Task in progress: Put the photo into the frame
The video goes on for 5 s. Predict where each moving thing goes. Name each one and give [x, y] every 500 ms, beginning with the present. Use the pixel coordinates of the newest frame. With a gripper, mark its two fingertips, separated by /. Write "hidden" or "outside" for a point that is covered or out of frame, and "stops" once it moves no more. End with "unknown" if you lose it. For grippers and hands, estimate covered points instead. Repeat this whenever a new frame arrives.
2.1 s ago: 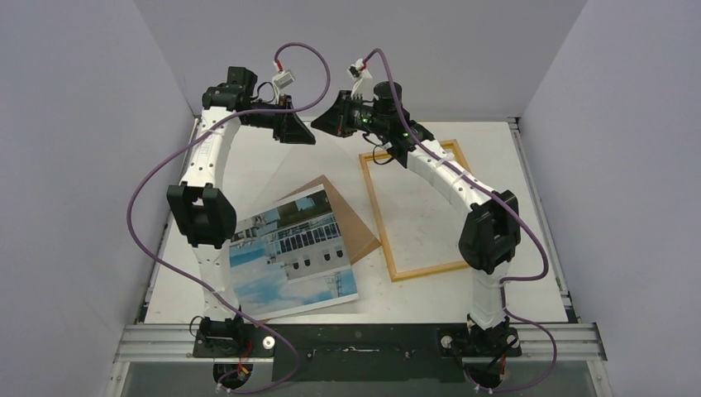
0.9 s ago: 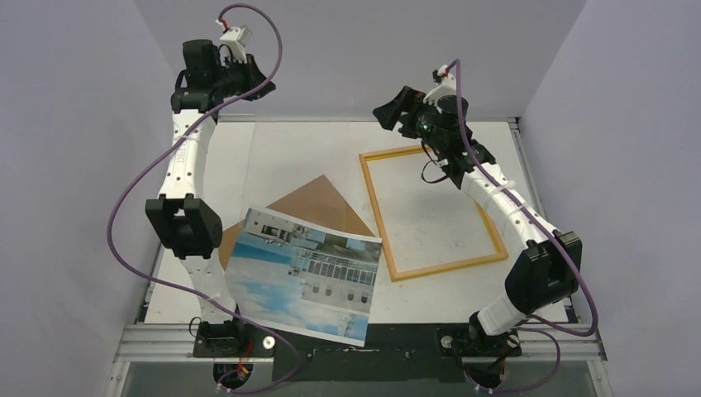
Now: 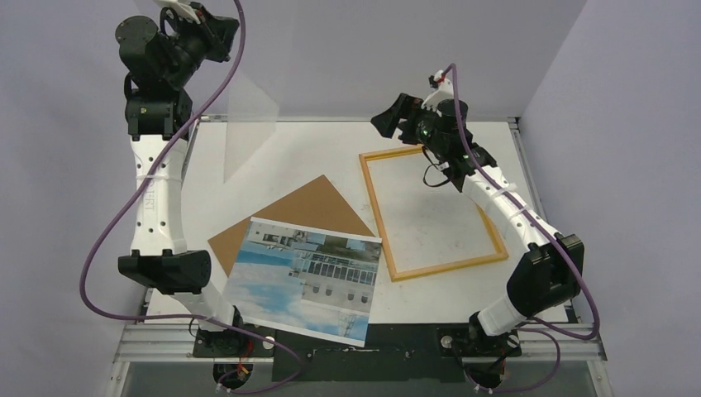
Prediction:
wooden picture frame: [428, 207] [428, 207] [428, 207] [428, 207] [428, 207] [428, 207] [428, 207] [428, 207] [425, 204] [419, 199] [413, 195]
clear plastic sheet: [255, 79] [289, 82] [283, 93] [280, 95] [295, 98] [327, 103] [408, 121] [491, 139] [495, 140] [494, 137] [492, 133]
robot's left gripper: [235, 19]/[235, 19] [244, 6]/[244, 6] outside outside outside [221, 14]/[238, 14] [293, 144]/[307, 134] [360, 189]/[375, 182] [374, 196]/[381, 195] [374, 193]/[375, 193] [360, 180]/[362, 179]
robot's right gripper: [374, 119]/[397, 124] [375, 67]/[393, 69] [376, 54]/[383, 43] [367, 82]/[361, 70] [356, 91]/[356, 90] [373, 84]/[373, 84] [456, 119]/[456, 119] [505, 114]/[505, 114] [510, 122]/[510, 122] [510, 124]/[510, 124] [499, 124]/[499, 124]

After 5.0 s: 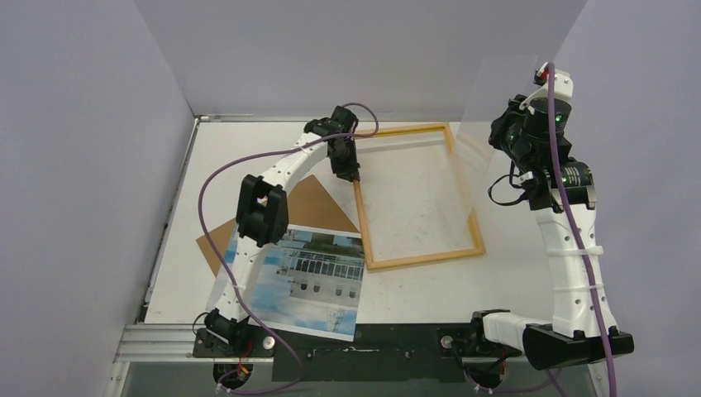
wooden picture frame: [413, 194] [404, 189] [384, 203] [380, 206] [376, 210] stops
clear plastic sheet: [492, 133] [474, 134] [426, 137] [404, 156] [382, 175] [364, 190] [362, 186] [358, 193] [358, 206] [356, 214] [356, 221]
robot's left gripper: [357, 179]/[359, 179] [346, 175]/[348, 175] [330, 183]/[332, 183] [314, 181]/[325, 177] [304, 178]/[311, 175] [294, 174]/[301, 169] [295, 172]/[304, 167] [293, 173]/[303, 166] [297, 183]/[309, 174] stops
robot's right gripper: [497, 123]/[497, 123] [477, 125]/[477, 125] [449, 115]/[449, 115] [413, 138]/[413, 138] [387, 150]/[387, 150] [388, 151]/[388, 151] [390, 140]/[390, 140] [380, 152]/[380, 152] [383, 176]/[385, 179] [380, 190]/[389, 202] [381, 190]/[388, 202]

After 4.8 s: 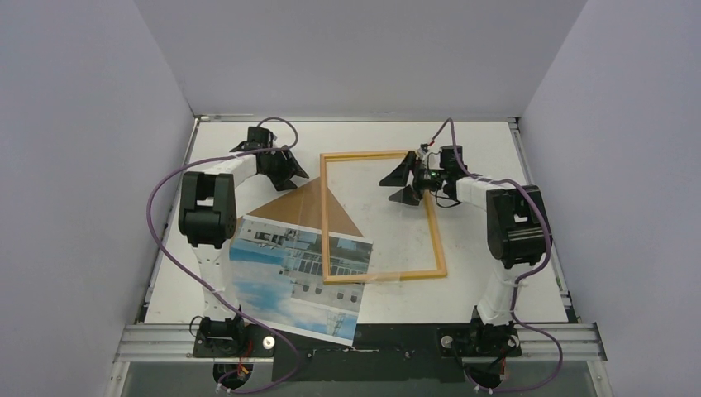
clear plastic sheet: [355, 219] [364, 216] [374, 215] [378, 214] [377, 211] stops
robot's left gripper: [298, 186]/[307, 178] [301, 186]/[310, 177] [300, 187]/[311, 180] [302, 187]/[313, 180] [308, 186]/[319, 179] [314, 184]/[324, 177] [319, 182]/[325, 179] [322, 181]/[324, 180] stops
robot's right gripper: [380, 184]/[388, 197] [386, 193]/[386, 193] [405, 193]/[405, 193] [410, 199]/[410, 199] [414, 184]/[414, 184] [415, 184]/[415, 184] [414, 185]/[414, 185] [414, 180]/[414, 180] [415, 177]/[415, 177] [415, 169]/[415, 169] [411, 177]/[411, 177]

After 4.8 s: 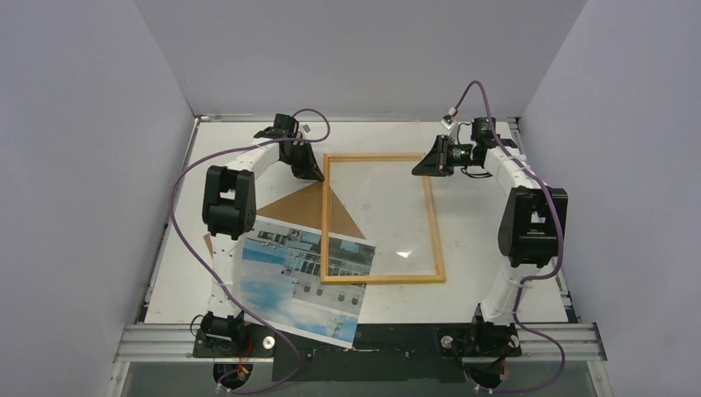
wooden picture frame: [378, 217] [377, 219] [376, 219] [375, 220] [373, 222] [372, 223] [371, 225] [366, 228] stops
clear plastic sheet: [378, 207] [377, 211] [375, 214] [374, 216] [372, 219] [372, 223] [372, 224] [367, 226] [365, 220] [362, 214] [359, 212]
robot's left gripper: [324, 178]/[324, 178] [325, 177]/[325, 177] [324, 177]/[324, 177] [324, 177]/[324, 177] [324, 176]/[324, 176] [322, 178]/[324, 177] [321, 181]/[324, 179] [320, 183]/[323, 180] [314, 180]/[321, 175] [306, 188]/[313, 184] [309, 192]/[314, 190]
robot's right gripper: [412, 172]/[412, 172] [412, 182]/[412, 182] [410, 184]/[410, 184] [409, 183]/[409, 183] [409, 187]/[409, 187] [402, 194]/[410, 204] [402, 196]/[414, 210] [396, 223]/[399, 226] [396, 216]/[396, 216] [390, 206]/[390, 206] [387, 203]/[387, 203]

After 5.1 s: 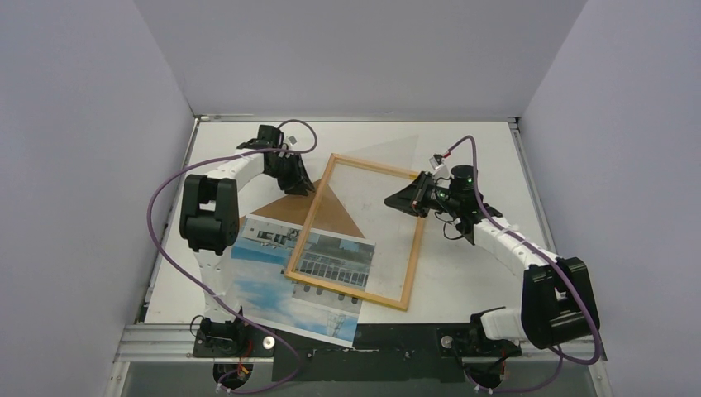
clear plastic sheet: [358, 212] [354, 217] [360, 221] [363, 224] [365, 226] [366, 226] [364, 217] [362, 215] [361, 218] [364, 223] [367, 227]
robot's right gripper: [385, 202]/[385, 202] [381, 211]/[381, 211] [390, 216]/[390, 216] [392, 219]/[392, 219] [395, 221]/[395, 221] [398, 222]/[398, 222] [393, 209]/[393, 209] [390, 204]/[390, 204] [390, 209]/[390, 210] [391, 217]/[392, 218] [387, 214]/[397, 224]

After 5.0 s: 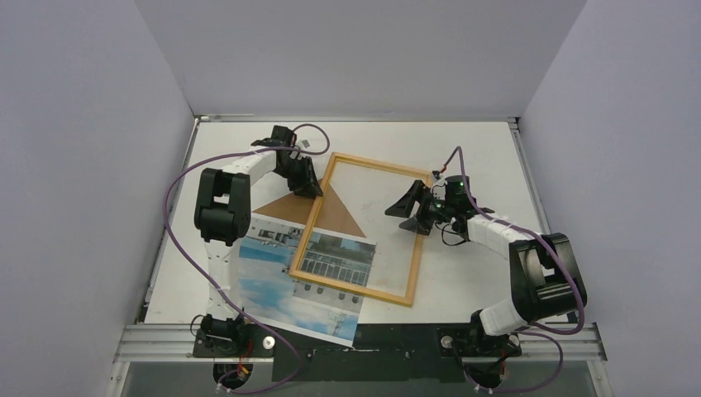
wooden picture frame: [367, 227] [367, 227] [366, 227] [366, 227] [367, 227] [371, 219] [379, 210] [389, 208] stops
clear plastic sheet: [367, 227] [367, 227] [366, 227] [366, 227] [367, 227] [371, 219] [379, 210] [389, 208] stops
robot's left gripper: [319, 196]/[323, 195] [319, 197]/[323, 194] [318, 197]/[327, 192] [318, 197]/[329, 190] [319, 196]/[327, 191] [320, 193]/[326, 188] [333, 188]/[339, 184] [329, 191]/[340, 185] [288, 187]/[303, 180] [274, 221]/[293, 213] [244, 202]/[262, 193]
robot's right gripper: [387, 213]/[398, 224] [392, 215]/[409, 229] [391, 219]/[409, 233] [404, 216]/[427, 230] [405, 223]/[428, 235] [402, 212]/[422, 225] [420, 190]/[438, 204] [432, 188]/[449, 204] [423, 174]/[445, 187] [384, 228]/[407, 237] [327, 227]/[351, 230]

